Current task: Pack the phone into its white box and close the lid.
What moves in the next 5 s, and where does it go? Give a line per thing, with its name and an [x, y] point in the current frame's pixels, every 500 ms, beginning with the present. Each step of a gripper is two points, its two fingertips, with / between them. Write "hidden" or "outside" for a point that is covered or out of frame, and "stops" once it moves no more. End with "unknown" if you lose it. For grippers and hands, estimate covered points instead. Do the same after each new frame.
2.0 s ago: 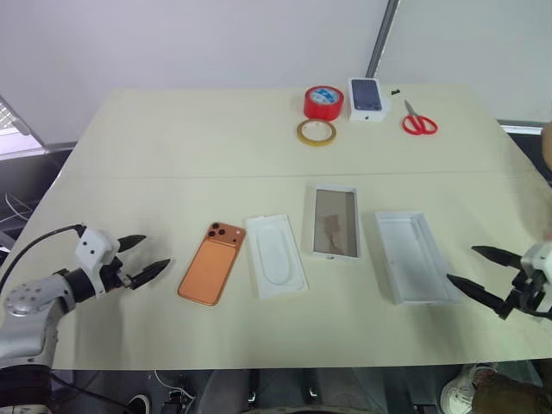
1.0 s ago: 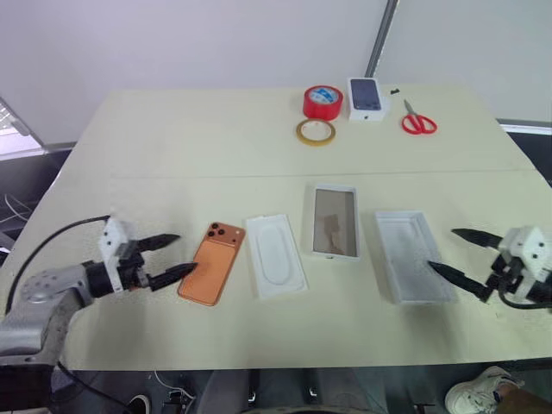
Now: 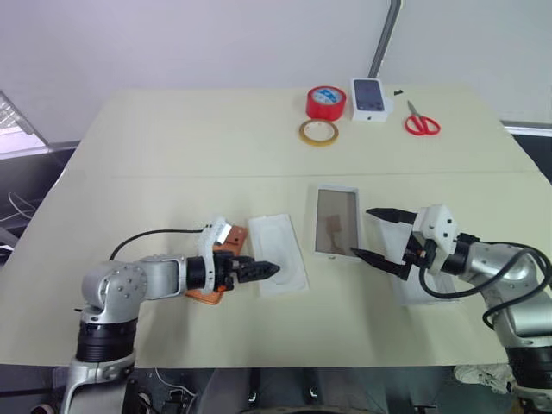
white insert tray: [276, 256] [283, 258] [273, 223] [276, 214] [283, 204] [294, 217] [305, 230] [309, 235] [309, 237] [304, 237] [300, 238]
white box base with brown interior: [336, 223] [336, 223] [336, 223] [330, 223] [317, 228] [314, 232] [312, 237] [310, 239] [309, 239] [304, 239] [300, 240]
left gripper: [261, 261]/[280, 268] [261, 268]/[268, 267] [255, 235]/[260, 233] [259, 225]/[263, 223] [266, 217]/[271, 214] [279, 226]/[285, 225] [293, 235]/[298, 235] [272, 225]/[284, 233] [228, 206]/[248, 228] [209, 210]/[230, 229] [193, 229]/[210, 239]
right gripper: [365, 210]/[349, 248] [367, 207]/[348, 243] [339, 227]/[329, 265] [320, 240]/[316, 257] [307, 249]/[305, 256] [327, 241]/[320, 261] [346, 234]/[335, 266] [328, 226]/[320, 248] [296, 240]/[297, 243] [288, 243]/[289, 245] [267, 230]/[268, 232]

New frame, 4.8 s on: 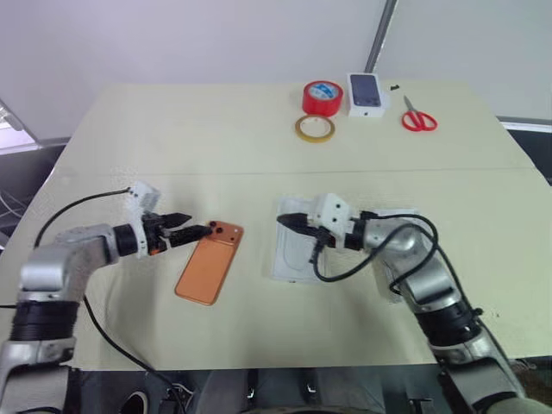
orange phone: [212, 263] [212, 263] [213, 264] [212, 264] [208, 266] [207, 269] [218, 257] [225, 244] [232, 236] [243, 229] [255, 222]
white insert tray: [299, 237] [302, 240] [303, 242] [302, 244] [298, 243] [294, 242] [297, 242] [299, 240] [296, 238] [291, 234] [286, 230]
white box base with brown interior: [299, 240] [302, 241] [303, 244] [302, 245] [298, 245] [294, 244] [297, 244] [299, 243] [296, 240] [291, 236] [286, 233]
left gripper: [192, 216]/[213, 229] [194, 247]/[206, 253] [204, 250]/[216, 253] [212, 253]/[226, 253] [214, 257]/[225, 256] [210, 260]/[215, 259] [217, 249]/[222, 247] [223, 237]/[227, 235] [229, 230]/[233, 227] [240, 223]/[245, 220] [251, 217]/[256, 214]
right gripper: [276, 218]/[278, 220] [253, 248]/[254, 249] [245, 249]/[245, 251] [238, 250]/[239, 252] [236, 249]/[237, 251] [238, 241]/[239, 243] [263, 235]/[262, 261] [285, 256]/[284, 281] [291, 263]/[290, 283] [291, 252]/[289, 282] [291, 241]/[288, 281]

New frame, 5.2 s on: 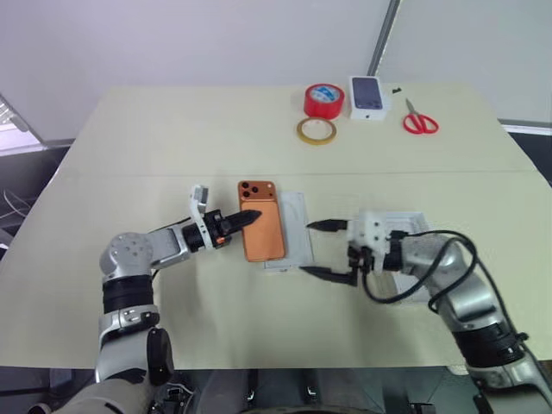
orange phone: [261, 221] [282, 227] [284, 229] [291, 231] [299, 233] [316, 241] [330, 245] [345, 250] stops
white box base with brown interior: [285, 232] [285, 232] [285, 232] [292, 234] [299, 235] [316, 242] [331, 247] [347, 252] stops
white box lid with orange phone picture: [413, 256] [413, 256] [413, 256] [416, 258] [419, 260] [422, 262] [434, 264] [447, 266] stops
left gripper: [258, 215]/[262, 212] [280, 212]/[285, 209] [279, 223]/[284, 222] [279, 227]/[283, 226] [279, 232]/[282, 230] [290, 241]/[292, 239] [296, 240]/[298, 238] [302, 239]/[304, 238] [272, 213]/[280, 226] [257, 213]/[271, 249] [255, 223]/[264, 261]
right gripper: [305, 226]/[298, 267] [328, 204]/[315, 239] [319, 206]/[307, 241] [323, 218]/[315, 241] [326, 230]/[322, 241] [341, 245]/[341, 248] [356, 245]/[356, 248] [371, 246]/[371, 248] [406, 232]/[393, 245] [431, 241]/[398, 260] [433, 255]/[403, 270]

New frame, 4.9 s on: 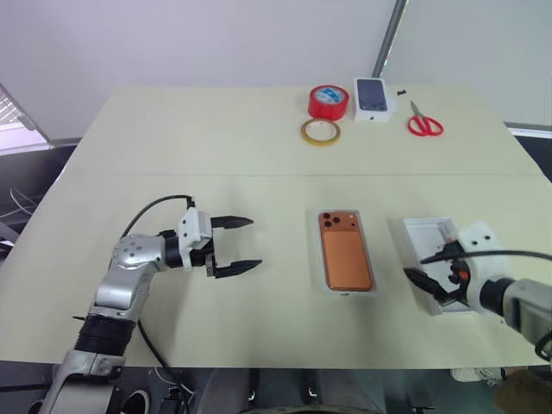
white box lid with orange phone picture: [447, 266] [447, 266] [436, 261] [407, 250] [363, 244] [318, 238] [307, 235] [323, 242] [339, 249] [344, 250] [354, 249]
left gripper: [254, 222]/[263, 260] [259, 226]/[268, 265] [262, 226]/[273, 265] [265, 222]/[276, 257] [270, 221]/[279, 247] [275, 220]/[282, 236] [288, 229]/[290, 231] [302, 227]/[304, 229] [317, 225]/[319, 226] [307, 240]/[309, 241] [321, 238]/[322, 240]
right gripper: [436, 252]/[403, 268] [423, 268]/[405, 276] [414, 272]/[406, 274] [391, 259]/[387, 260] [351, 252]/[348, 251] [312, 244]/[309, 242] [309, 237]/[307, 234] [340, 233]/[338, 231] [371, 229]/[369, 227] [370, 233]/[369, 234] [376, 231]/[376, 234]

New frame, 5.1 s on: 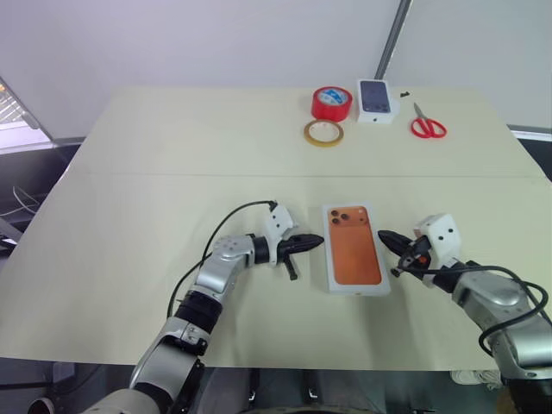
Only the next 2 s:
left gripper: [323, 238]/[324, 240] [329, 240]/[330, 241] [344, 208]/[346, 210] [347, 234]/[348, 237] [267, 195]/[286, 220]
right gripper: [378, 231]/[378, 234] [381, 240]/[381, 242] [384, 214]/[383, 216] [349, 254]/[348, 257] [382, 220]/[360, 244]

